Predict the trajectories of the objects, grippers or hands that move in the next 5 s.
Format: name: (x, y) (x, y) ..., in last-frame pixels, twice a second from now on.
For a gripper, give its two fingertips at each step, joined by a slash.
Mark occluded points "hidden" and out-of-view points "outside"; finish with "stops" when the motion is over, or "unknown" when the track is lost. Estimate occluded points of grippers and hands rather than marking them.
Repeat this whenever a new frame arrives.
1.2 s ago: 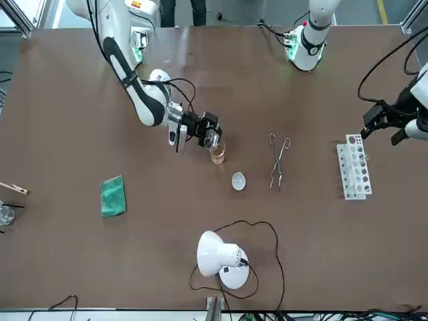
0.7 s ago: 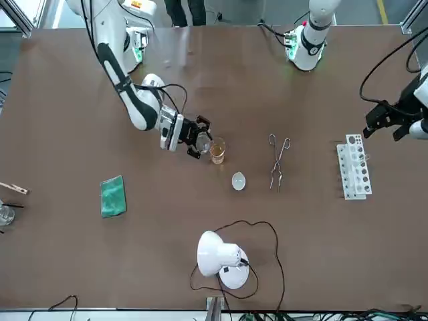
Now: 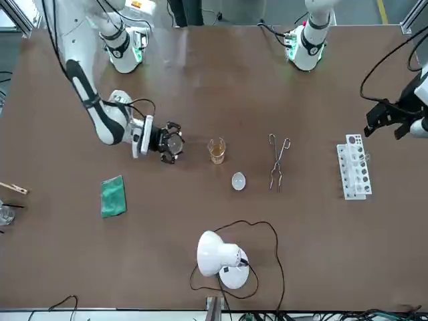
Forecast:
empty clear glass beaker: (175, 144) (152, 140) (128, 137) (112, 136) (108, 138) stops
left gripper: (185, 140)/(183, 152) (161, 137)/(159, 149) (137, 134)/(135, 145) (121, 134)/(120, 143) (117, 136)/(116, 146) (116, 137)/(116, 146) stops
right gripper: (366, 136)/(397, 138) (367, 135)/(398, 138) (369, 135)/(399, 137) (369, 136)/(399, 136) (367, 137)/(397, 136) (368, 141)/(398, 140) (369, 144)/(399, 144) (372, 146)/(402, 144) stops

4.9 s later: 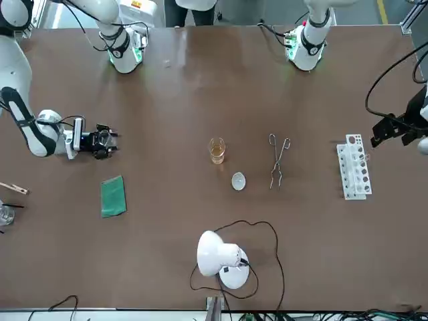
left gripper: (118, 135)/(117, 148) (116, 131)/(115, 152) (116, 128)/(114, 150) (114, 126)/(114, 149) (109, 123)/(108, 146) (100, 119)/(99, 143) (89, 114)/(90, 142) (90, 122)/(87, 150) (97, 125)/(88, 149) (104, 126)/(89, 146) (104, 119)/(82, 130)

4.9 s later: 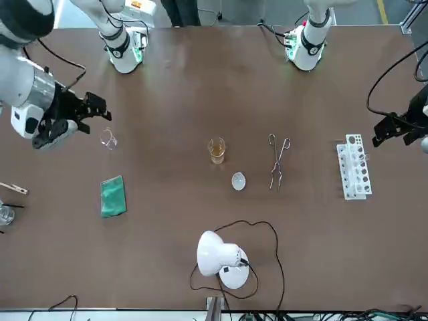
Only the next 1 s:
left gripper: (111, 119)/(90, 131) (78, 120)/(50, 124) (39, 124)/(9, 127)

